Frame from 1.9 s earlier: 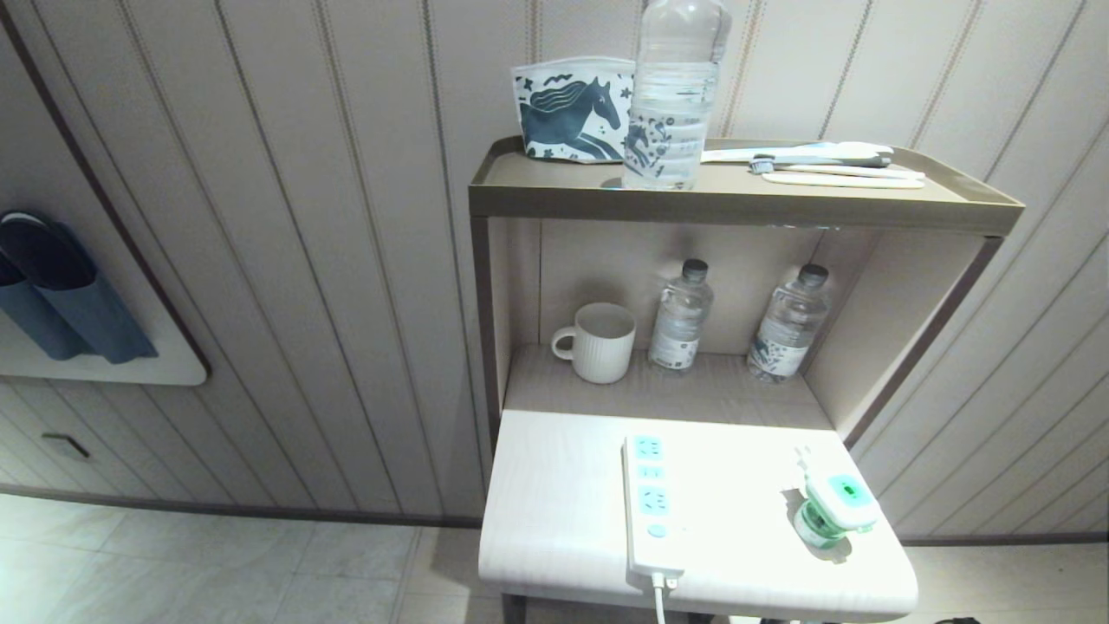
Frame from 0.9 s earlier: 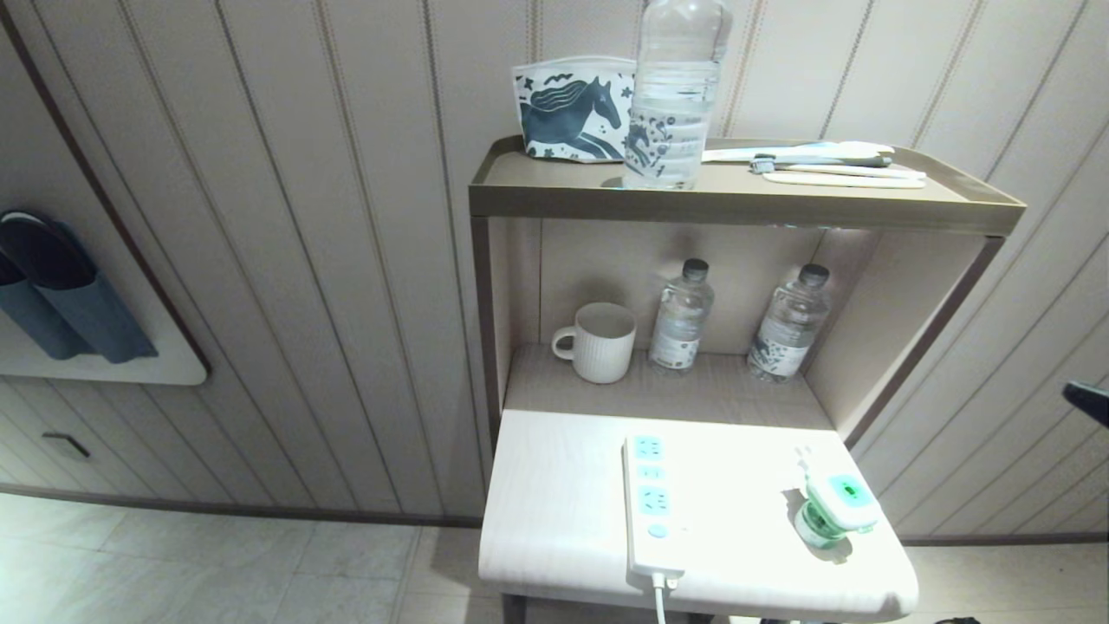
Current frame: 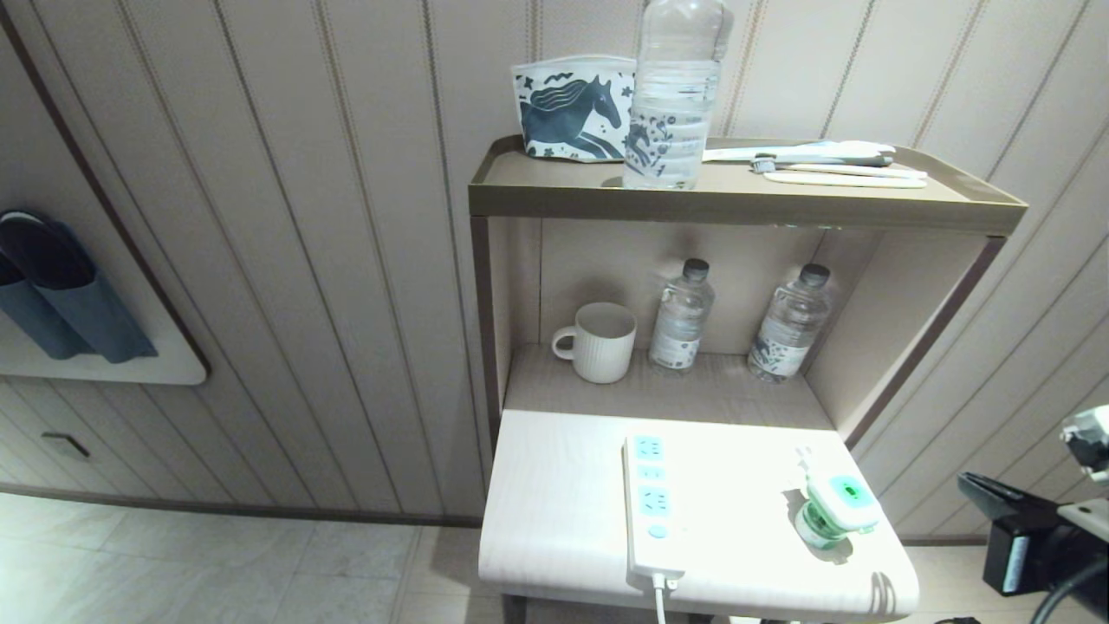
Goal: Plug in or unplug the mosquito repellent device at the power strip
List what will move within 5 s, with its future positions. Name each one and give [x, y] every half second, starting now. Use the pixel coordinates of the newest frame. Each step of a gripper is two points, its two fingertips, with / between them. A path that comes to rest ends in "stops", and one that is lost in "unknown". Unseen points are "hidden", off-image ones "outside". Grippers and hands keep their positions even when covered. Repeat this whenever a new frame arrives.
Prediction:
green and white mosquito repellent device: [835, 504] [835, 504] [835, 504] [835, 504] [837, 503] [873, 464] [898, 435] stops
white power strip: [653, 503] [653, 503] [653, 503] [653, 503] [655, 501] [668, 467] [679, 440] stops
robot's right gripper: [947, 478]/[951, 477] [937, 481]/[942, 481] [894, 483]/[960, 473] [870, 489]/[960, 472] [867, 491]/[967, 474] [877, 490]/[985, 473] [900, 481]/[1014, 464] [903, 493]/[1016, 483] [900, 488]/[1013, 476] [882, 468]/[989, 460] [873, 444]/[978, 438]

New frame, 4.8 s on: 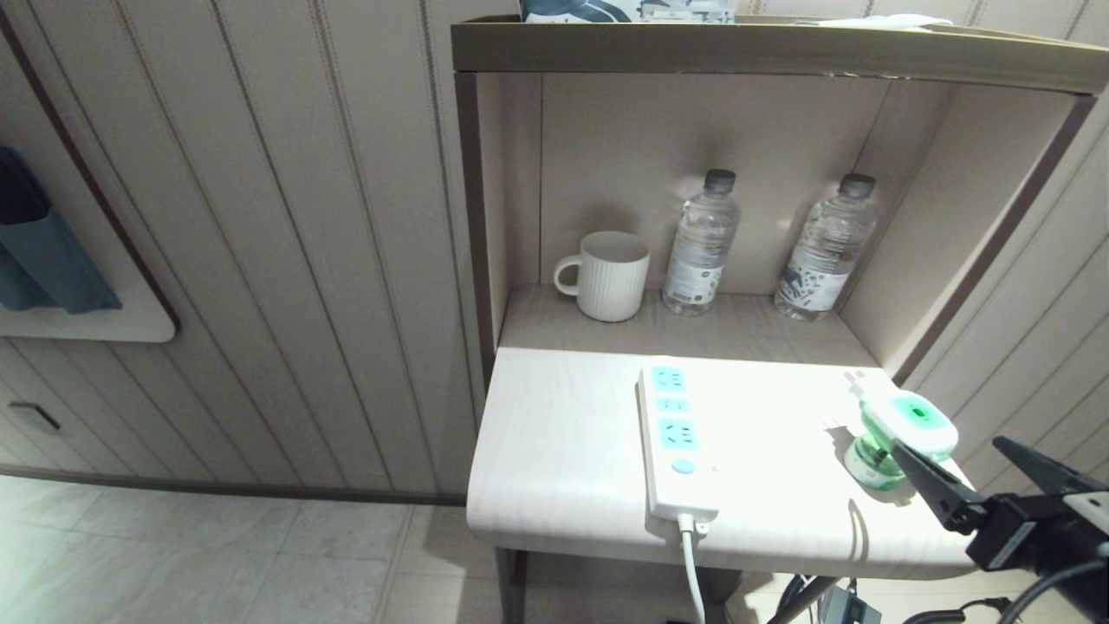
green and white mosquito repellent device: [898, 435] [898, 435] [901, 434] [903, 433] [903, 432] [901, 431] [898, 428] [893, 425] [888, 422] [882, 419] [904, 395]
robot's right gripper: [878, 447]/[984, 440] [862, 439]/[965, 433] [856, 430]/[959, 427] [849, 436]/[950, 434] [811, 434]/[903, 423] [798, 436]/[885, 423] [798, 412]/[885, 397] [794, 406]/[877, 390] [792, 402]/[876, 388] [806, 405]/[856, 396] [817, 385]/[867, 377]

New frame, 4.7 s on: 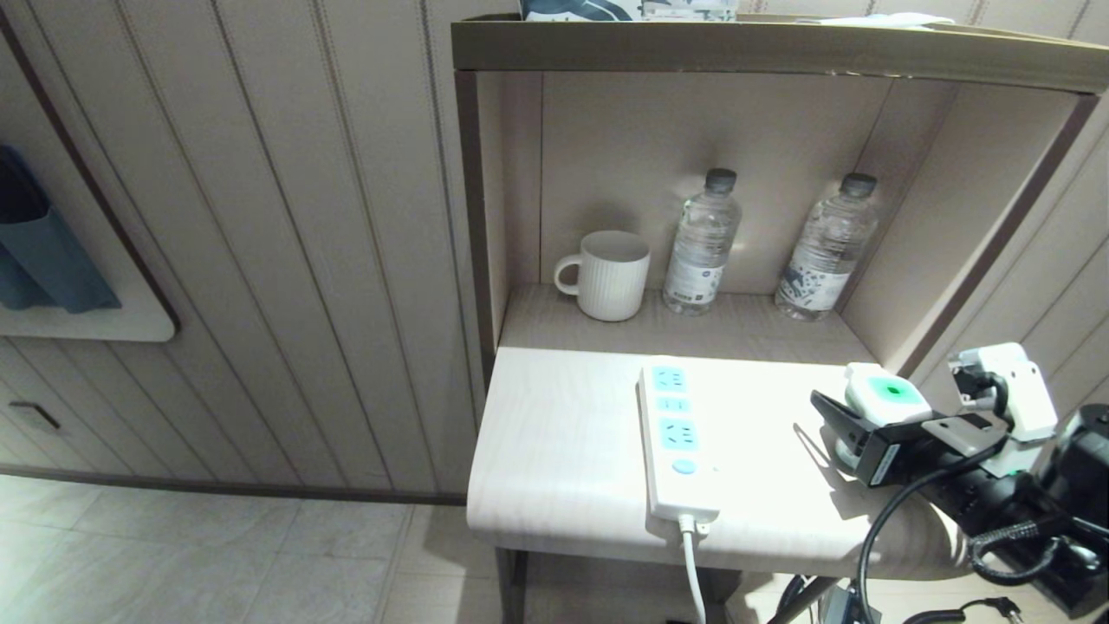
green and white mosquito repellent device: [880, 418] [916, 383] [1001, 329] [1042, 436] [986, 429] [908, 388] [868, 400] [831, 416] [796, 431] [768, 441] [739, 451]
white power strip: [679, 440] [679, 440] [679, 440] [679, 440] [679, 440] [679, 440] [679, 440] [679, 440] [676, 448] [666, 476] [655, 503]
robot's right gripper: [806, 402]/[855, 395] [830, 372]/[882, 364] [891, 309]/[949, 304] [928, 456]/[975, 429] [919, 495]/[964, 454] [803, 424]/[856, 390] [728, 446]/[785, 425] [707, 454]/[763, 437] [704, 462]/[759, 445] [691, 477]/[744, 459] [658, 475]/[710, 461]

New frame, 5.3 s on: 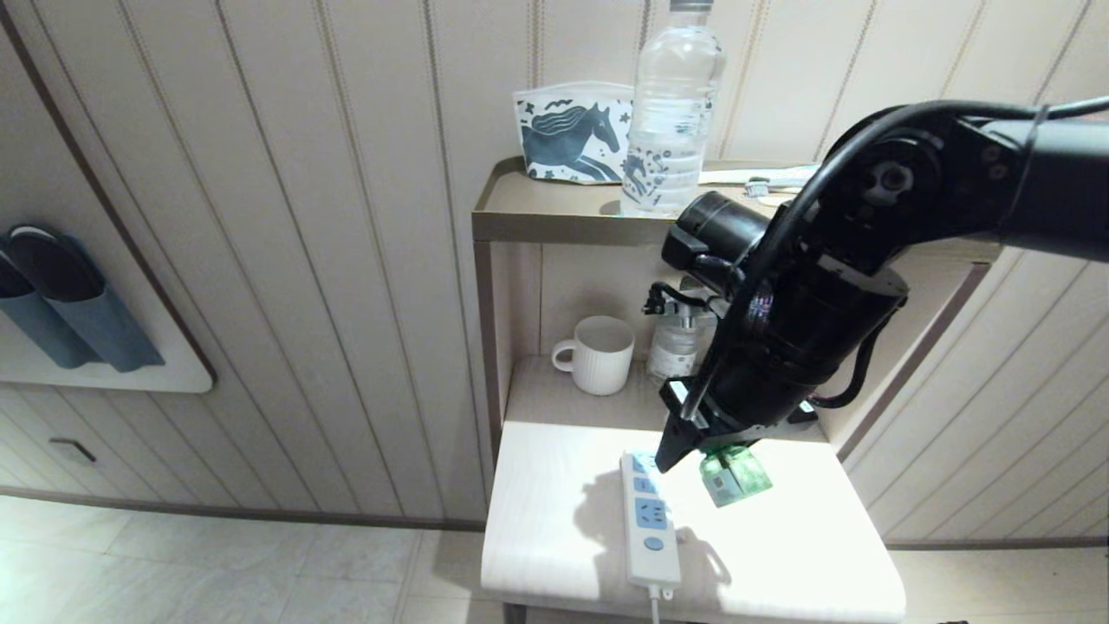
green and white mosquito repellent device: [724, 456] [691, 474] [677, 486] [672, 493] [662, 495] [663, 482] stops
robot's right gripper: [658, 476]/[710, 465] [625, 488]/[678, 492] [623, 498]/[675, 505] [624, 507]/[674, 514] [618, 504]/[666, 511] [622, 491]/[669, 499] [618, 492]/[665, 501] [612, 493]/[658, 501] [612, 496]/[658, 505] [614, 497]/[660, 505] [616, 507]/[662, 513]

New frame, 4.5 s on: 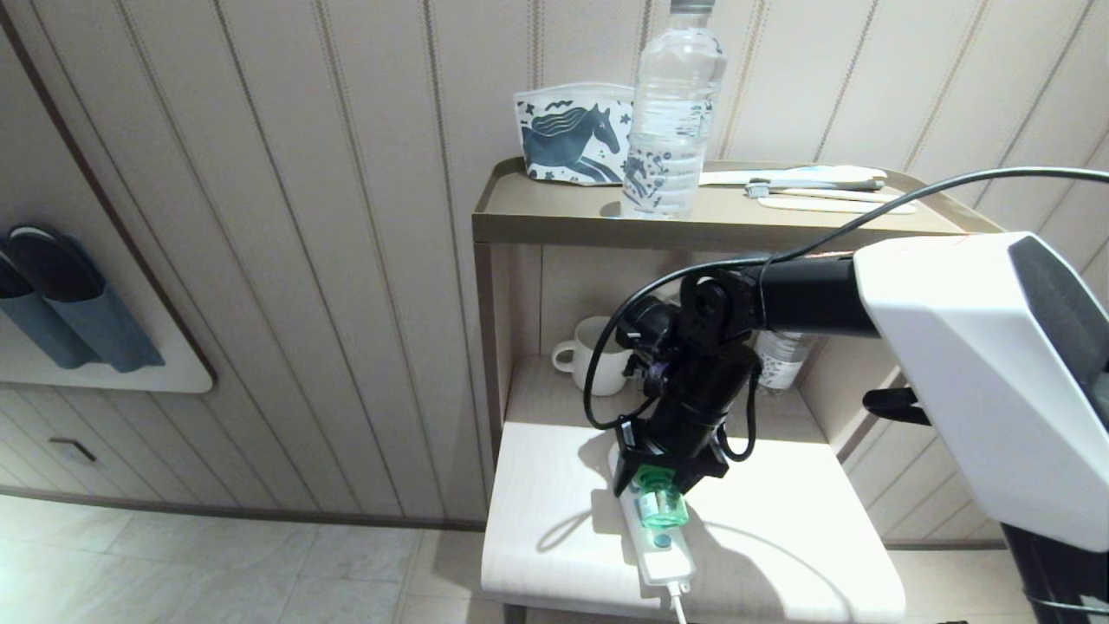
robot's right gripper: [614, 497]/[660, 506] [616, 507]/[662, 514] [614, 506]/[659, 511] [616, 505]/[660, 513] [612, 513]/[654, 519] [610, 512]/[652, 519] [602, 505]/[663, 514] [600, 493]/[676, 502] [653, 493]/[709, 488] [765, 504]/[769, 504] [1099, 537]/[1105, 537]

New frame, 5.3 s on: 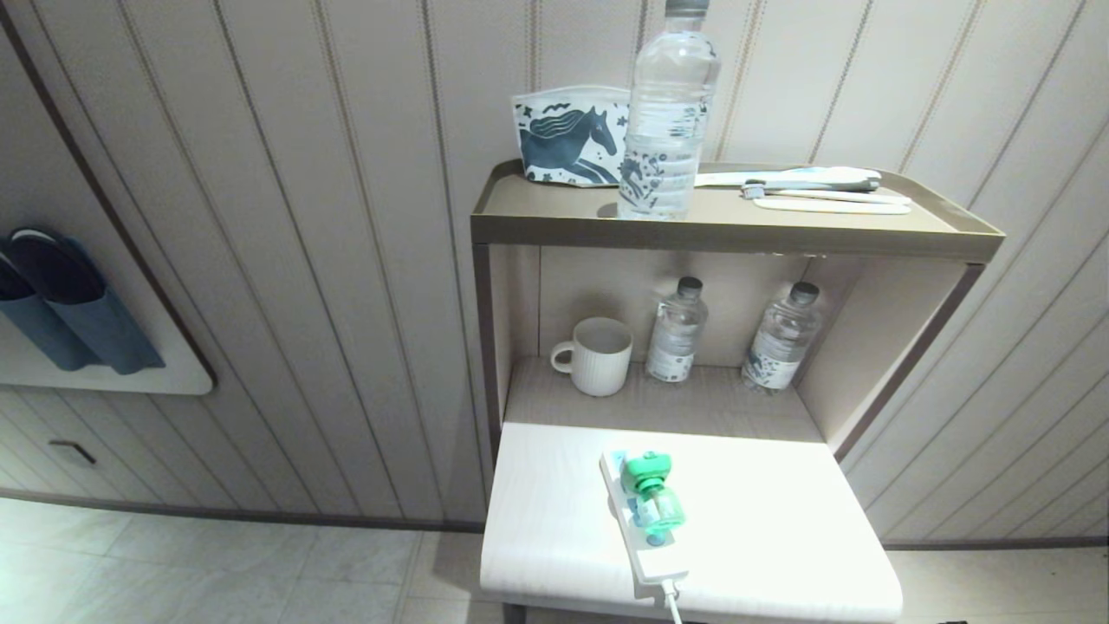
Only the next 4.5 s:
robot's right gripper: outside outside outside outside outside [954, 407]/[956, 405] outside [1018, 311]/[1021, 311] [816, 390]/[818, 389] [730, 435]/[733, 433]

